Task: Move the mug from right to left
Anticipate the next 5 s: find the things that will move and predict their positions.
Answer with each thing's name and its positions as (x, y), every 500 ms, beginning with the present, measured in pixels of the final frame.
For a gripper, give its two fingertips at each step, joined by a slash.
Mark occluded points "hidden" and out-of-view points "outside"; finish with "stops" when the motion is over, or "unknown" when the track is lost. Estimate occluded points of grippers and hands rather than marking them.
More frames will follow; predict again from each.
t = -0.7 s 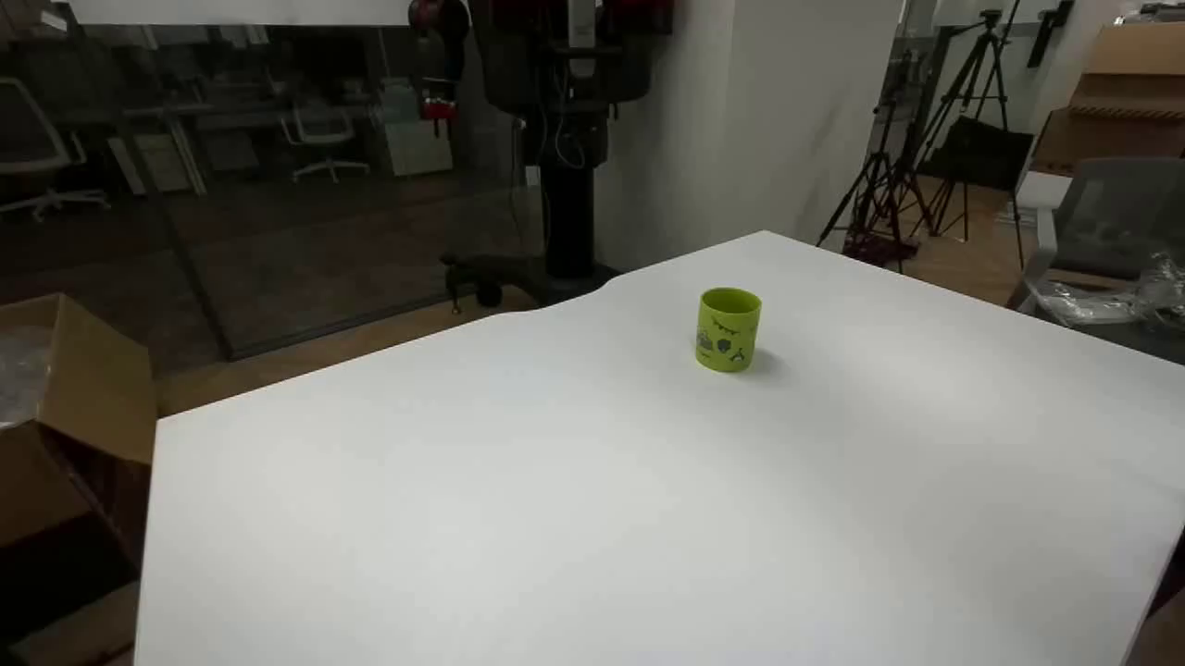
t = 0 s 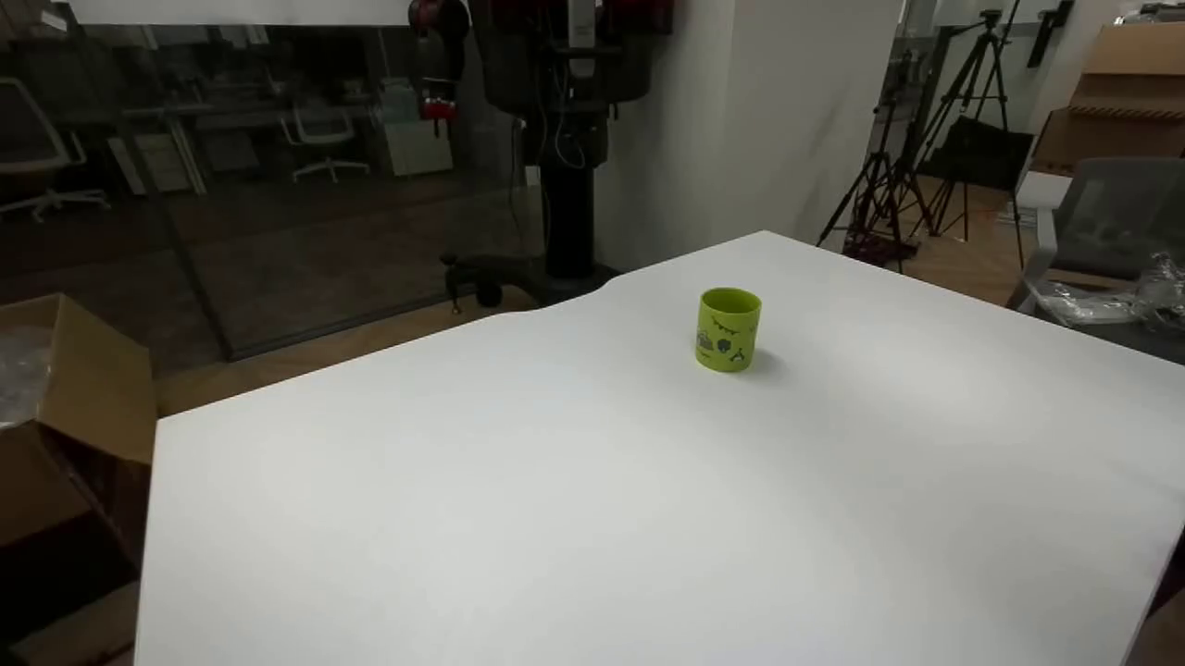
gripper: outside outside (970, 37)/(913, 48) (926, 50)/(867, 61) (860, 171)/(804, 189) (833, 196)/(779, 214) (753, 225)/(711, 237) (737, 235)/(700, 250) (726, 263)/(690, 283) (712, 287)/(677, 308) (716, 288)/(674, 304)

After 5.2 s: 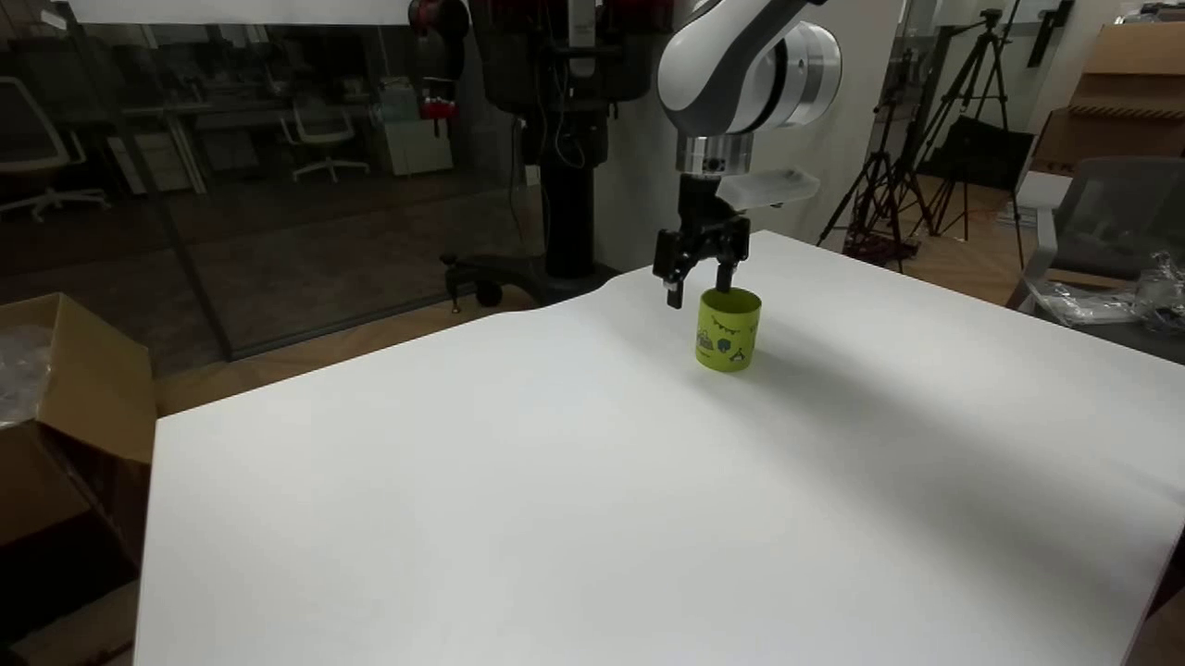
green patterned mug: (728, 329) (728, 329) (728, 329) (731, 330) (723, 334) (695, 335) (680, 340) (672, 346) (666, 352) stops
gripper: (721, 292)/(676, 306) (731, 310)/(686, 322) (727, 317)/(705, 323) (718, 317)/(714, 318) (712, 317)/(707, 319) (679, 320)/(675, 322) (661, 321)/(657, 324) (654, 334)/(651, 337) (649, 338)/(646, 341) (650, 313)/(628, 330) (655, 278)/(614, 305)

